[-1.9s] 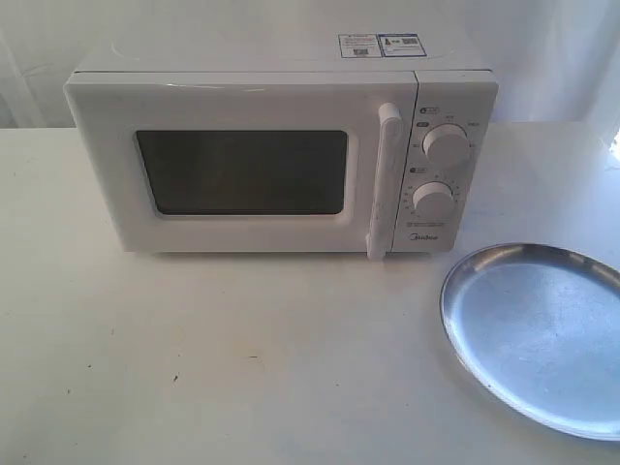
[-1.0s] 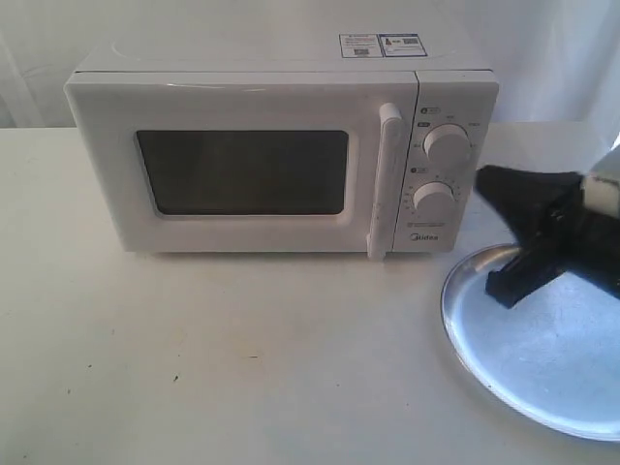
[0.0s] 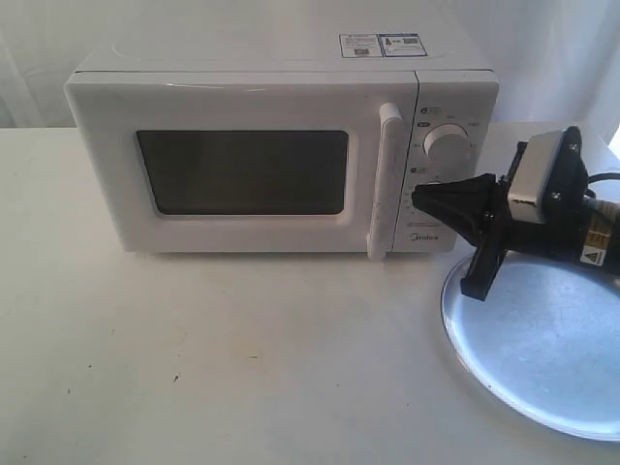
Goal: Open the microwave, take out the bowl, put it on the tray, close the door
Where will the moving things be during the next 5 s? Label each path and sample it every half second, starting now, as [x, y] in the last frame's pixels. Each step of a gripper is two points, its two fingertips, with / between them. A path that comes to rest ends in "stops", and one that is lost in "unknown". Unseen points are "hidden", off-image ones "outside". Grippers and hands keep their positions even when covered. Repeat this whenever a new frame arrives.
robot's right gripper: [410, 197]/[410, 196] [404, 229]/[420, 198] [383, 214]/[399, 185] [354, 214]/[368, 190] [353, 217]/[365, 198] [327, 220]/[337, 195] [372, 218]/[384, 192] [355, 222]/[385, 174] [336, 223]/[355, 193] [330, 227]/[348, 195] [323, 258]/[326, 242]

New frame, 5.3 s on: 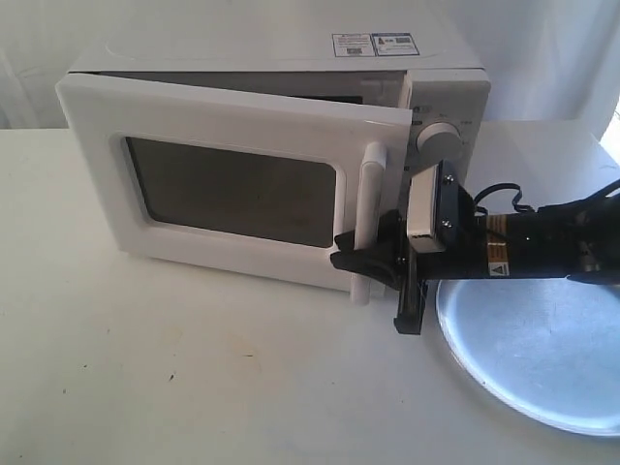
white microwave door: [238, 184] [238, 187] [234, 195] [223, 207] [211, 219] [171, 238] [47, 276] stops
cream bowl: hidden hidden hidden hidden hidden [254, 160] [254, 160] [254, 160] [260, 149] [283, 169] [316, 214]
robot's right gripper: [322, 265]/[324, 249] [333, 285]/[336, 247] [351, 270]/[358, 248] [347, 297]/[346, 281] [463, 82]/[463, 82] [328, 243]/[328, 243] [341, 152]/[341, 152] [227, 176]/[236, 158] [228, 188]/[242, 166] [146, 209]/[149, 203] [257, 280]/[260, 272]

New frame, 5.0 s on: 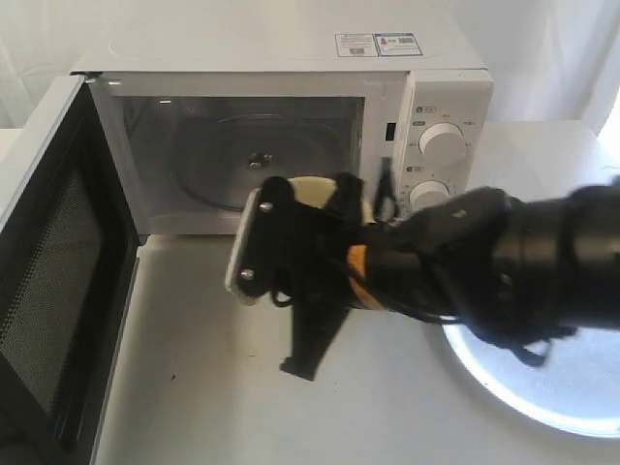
white microwave door: [46, 277] [46, 277] [46, 277] [46, 277] [62, 268] [144, 221] [227, 174] [243, 165] stops
cream bowl: [316, 214] [543, 260] [545, 267] [518, 287] [518, 287] [518, 287] [518, 287] hidden hidden hidden [518, 287]
robot's right gripper: [257, 280]/[260, 272] [465, 295]/[470, 289] [466, 282]/[476, 273] [345, 271]/[363, 255] outside outside [314, 46]/[314, 46] [376, 80]/[376, 80] [403, 279]/[403, 279] [444, 355]/[444, 355] [502, 374]/[502, 374]

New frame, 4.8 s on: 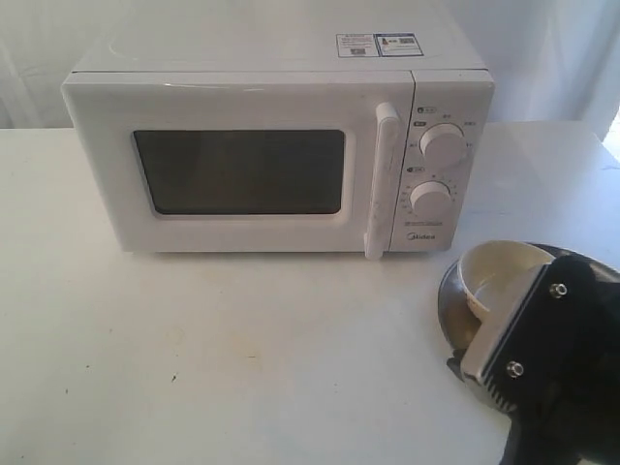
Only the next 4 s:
robot's right gripper: [459, 364]/[459, 364] [605, 301]/[605, 301] outside outside outside stops

